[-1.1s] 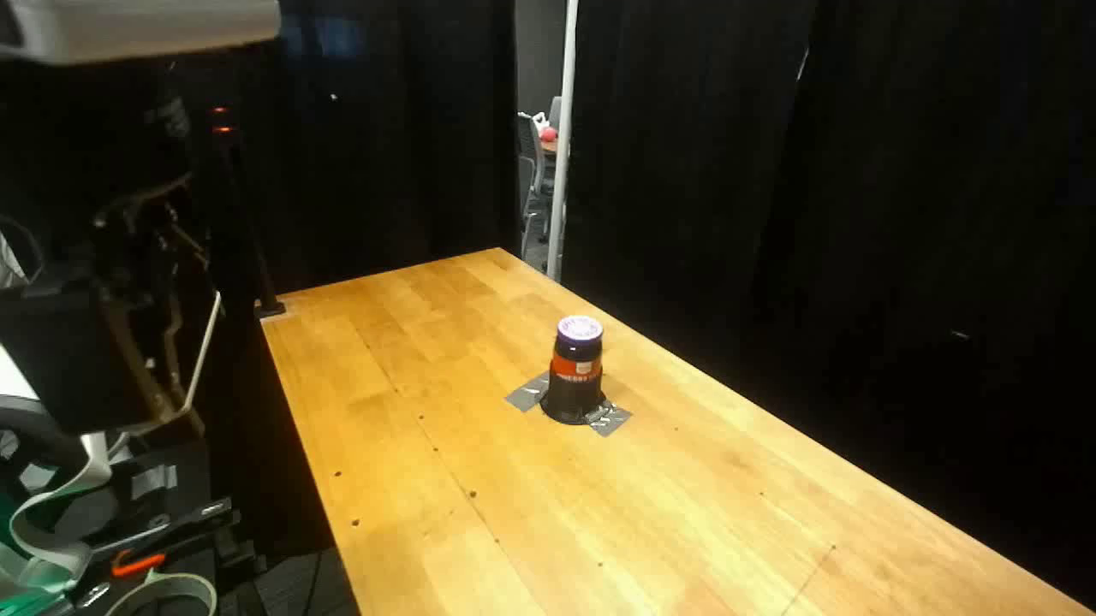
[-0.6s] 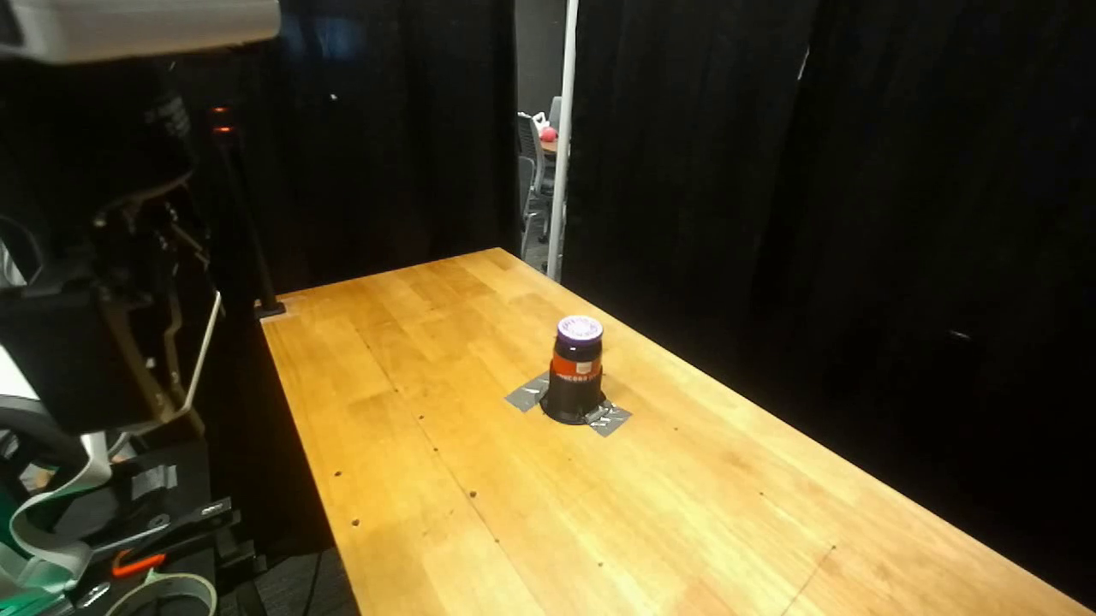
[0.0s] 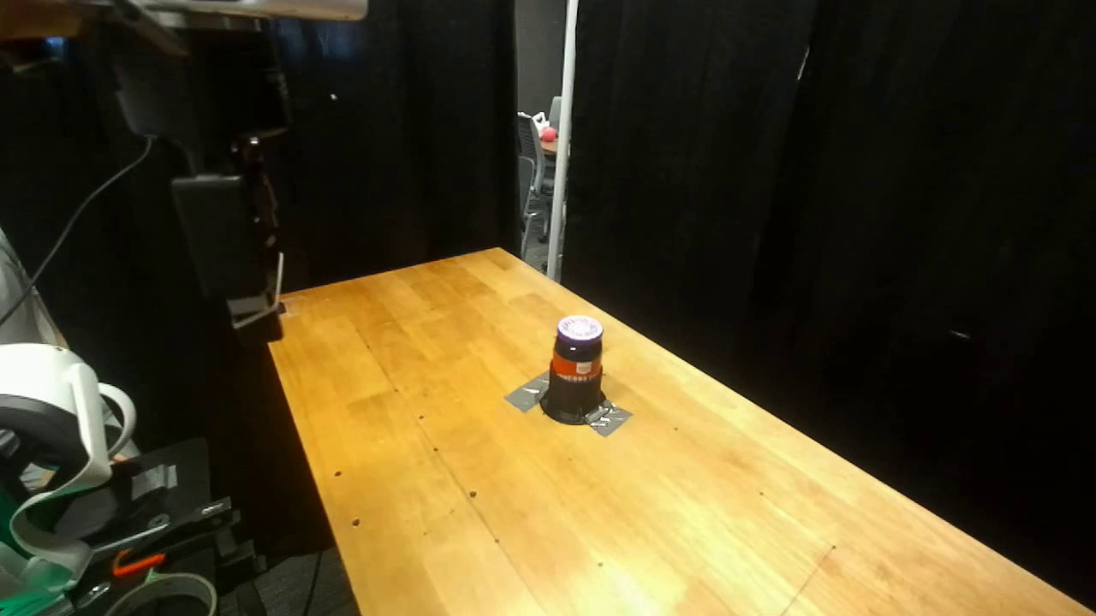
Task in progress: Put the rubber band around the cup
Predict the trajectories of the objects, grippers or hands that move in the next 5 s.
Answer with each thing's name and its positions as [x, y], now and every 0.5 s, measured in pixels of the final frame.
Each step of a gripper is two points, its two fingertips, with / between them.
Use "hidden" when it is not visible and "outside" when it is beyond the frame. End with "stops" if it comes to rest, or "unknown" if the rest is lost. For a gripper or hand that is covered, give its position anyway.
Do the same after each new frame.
thin tan rubber band: [259, 293] [361, 287] [464, 282] [562, 279] [598, 313] [598, 336] [590, 346] [582, 348] stops
gripper: [266, 341]/[271, 281] [426, 273]/[400, 243] [534, 279]/[499, 252] [585, 302]/[548, 276] [619, 333]/[581, 308] [618, 361]/[581, 334] [612, 366]/[576, 338] [596, 366]/[565, 332] [581, 369]/[552, 330] [564, 391]/[536, 348] [558, 386]/[542, 363]

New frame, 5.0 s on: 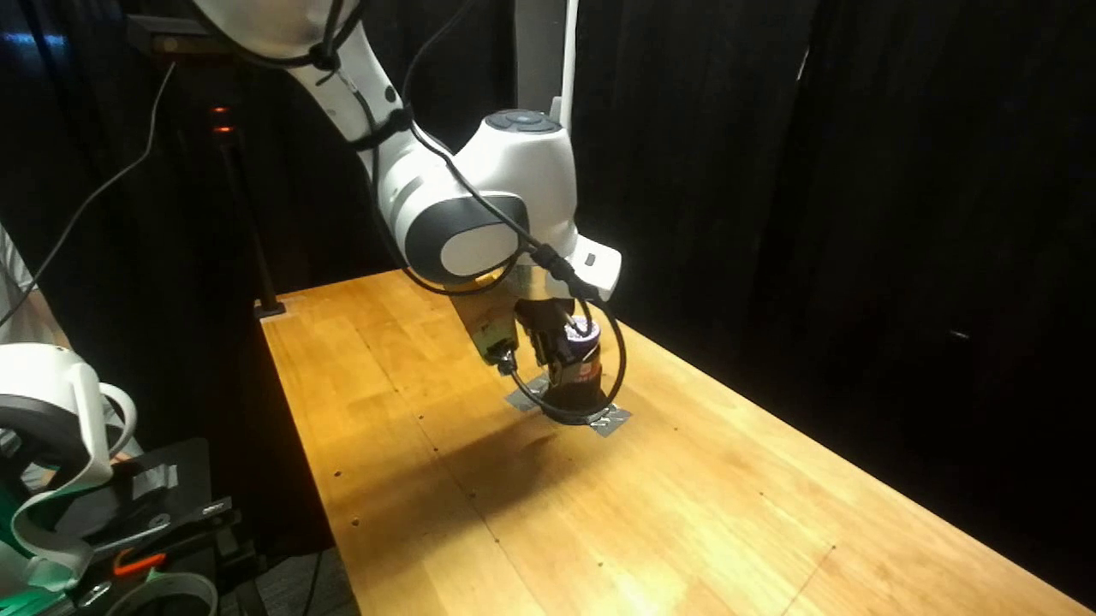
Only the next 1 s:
gripper: [558, 386]/[542, 363] [534, 351]/[532, 348] [536, 339]/[532, 334]

